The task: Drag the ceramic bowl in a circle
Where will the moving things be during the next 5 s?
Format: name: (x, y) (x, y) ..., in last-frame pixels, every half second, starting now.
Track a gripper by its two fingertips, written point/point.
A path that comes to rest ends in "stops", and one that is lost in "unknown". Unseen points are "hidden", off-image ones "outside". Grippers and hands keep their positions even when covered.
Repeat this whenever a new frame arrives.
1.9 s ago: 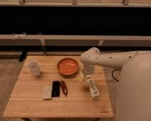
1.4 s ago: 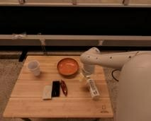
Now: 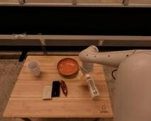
orange ceramic bowl: (68, 67) (68, 67) (68, 67) (68, 67) (68, 68) (71, 71) (73, 76) (72, 81) (67, 79) (61, 75) (61, 70)
white rectangular block: (47, 93) (47, 93) (47, 93) (47, 93) (47, 93) (47, 93) (46, 93) (45, 94) (41, 95) (38, 97) (36, 97)
black rectangular block: (56, 89) (56, 89) (56, 89) (56, 89) (56, 89) (56, 89) (55, 89) (53, 90) (49, 90) (45, 91) (43, 91)
dark red oblong tool: (64, 88) (64, 88) (64, 88) (64, 88) (64, 88) (64, 88) (62, 89) (59, 90) (56, 90) (52, 90) (50, 90)
robot's right gripper: (79, 80)/(90, 72) (74, 75)/(85, 67) (73, 71)/(83, 63) (71, 71)/(80, 64) (75, 69)/(79, 66) (78, 67)/(79, 67) (85, 70)/(86, 70) (81, 74)/(82, 73) (71, 72)/(72, 71) (65, 68)/(65, 68) (65, 62)/(66, 62)

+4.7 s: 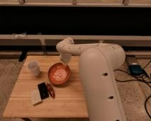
orange ceramic bowl: (59, 74) (62, 67) (68, 66) (74, 70) (75, 75) (72, 78) (66, 79) (62, 75) (61, 72) (66, 72) (71, 72)
robot's right gripper: (65, 66)/(65, 65) (68, 61)/(68, 60) (75, 61)/(76, 61) (82, 65)/(83, 64) (83, 69)/(83, 69) (80, 72)/(81, 71) (71, 70)/(72, 70) (65, 68)/(65, 67) (66, 62)/(66, 62) (72, 61)/(72, 60) (78, 66)/(80, 64)

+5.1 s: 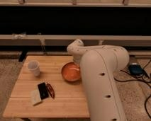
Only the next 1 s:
orange ceramic bowl: (72, 72) (70, 78) (68, 79)
robot's right gripper: (78, 67)/(80, 65) (72, 75)/(80, 66) (68, 75)/(75, 65)

